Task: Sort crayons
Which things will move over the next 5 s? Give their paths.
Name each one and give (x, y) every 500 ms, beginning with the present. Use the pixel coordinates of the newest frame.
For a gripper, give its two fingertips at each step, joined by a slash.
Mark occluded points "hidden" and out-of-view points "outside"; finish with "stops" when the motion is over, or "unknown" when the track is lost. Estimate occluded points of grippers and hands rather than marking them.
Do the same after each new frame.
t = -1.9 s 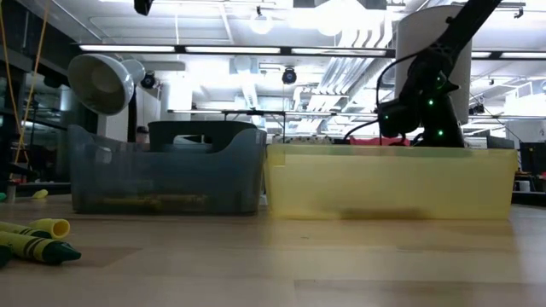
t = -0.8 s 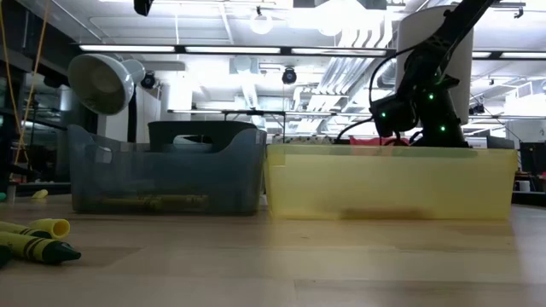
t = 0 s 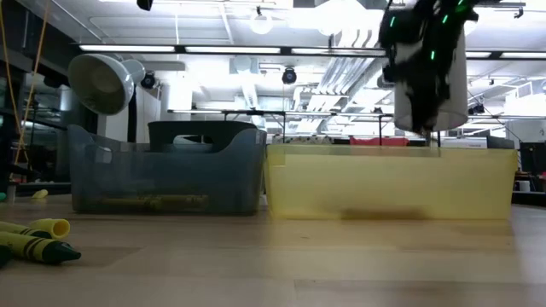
green crayon with yellow wrapper: hidden (380, 72) (332, 48) (197, 65) (61, 82) hidden hidden hidden hidden hidden hidden
robot's right gripper: (415, 133)/(415, 133) (380, 75)/(380, 75) (331, 49)/(331, 49) outside (62, 82)/(62, 82) outside outside outside (157, 128)/(168, 143) (269, 92)/(265, 102) (307, 74)/(302, 85)

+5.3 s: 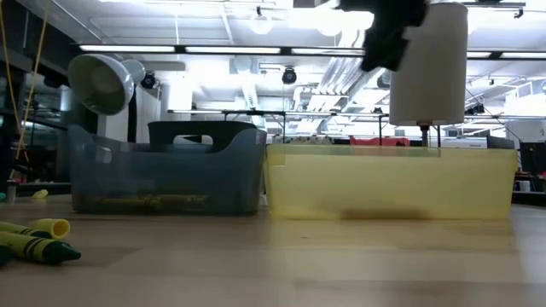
robot's right gripper: (367, 55)/(364, 72) (381, 46)/(381, 66) (376, 50)/(377, 69) (374, 52)/(375, 70) (374, 52)/(375, 70) (374, 53)/(375, 70) (374, 54)/(374, 71) (387, 65)/(384, 80) (390, 67)/(387, 82) stops

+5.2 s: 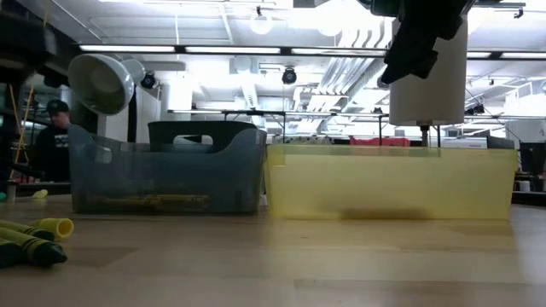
robot's left gripper: outside outside outside outside (151, 14)/outside outside outside outside outside stops
robot's right gripper: (389, 68)/(386, 83) (388, 68)/(385, 82) (388, 68)/(385, 82) (389, 66)/(385, 80) (414, 67)/(411, 82) (541, 54)/(542, 76) outside outside outside outside outside

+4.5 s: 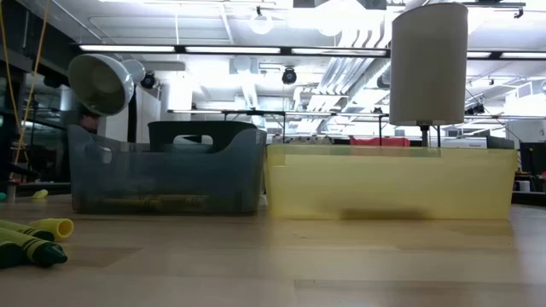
robot's right gripper: outside outside outside outside outside outside outside outside outside outside (33, 38)/(72, 75)

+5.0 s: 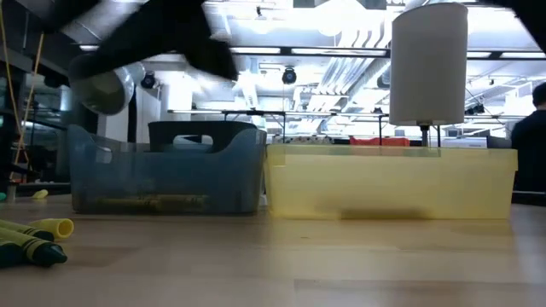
dark crayon: hidden hidden hidden hidden hidden hidden hidden hidden hidden (380, 20) (318, 40)
robot's right gripper: (33, 38)/(72, 75) (492, 23)/(474, 33) outside outside outside outside outside outside outside (346, 7)/(346, 7) (296, 31)/(296, 31)

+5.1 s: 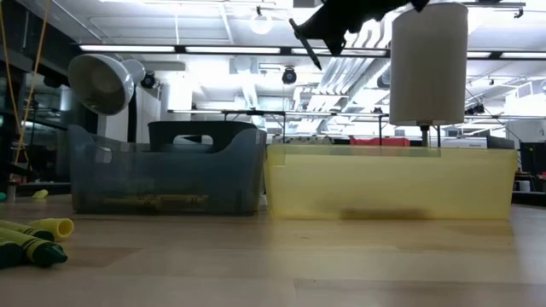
dark crayon: (305, 44) (283, 60) (206, 118) hidden hidden hidden hidden hidden hidden hidden hidden
robot's right gripper: (297, 34)/(297, 34) (278, 54)/(278, 54) (203, 112)/(203, 112) (200, 166)/(201, 166) (202, 173)/(205, 175) (195, 150)/(208, 156) (243, 108)/(252, 113) (276, 78)/(279, 86) (339, 101)/(346, 112) (382, 130)/(402, 142) (419, 156)/(444, 161)

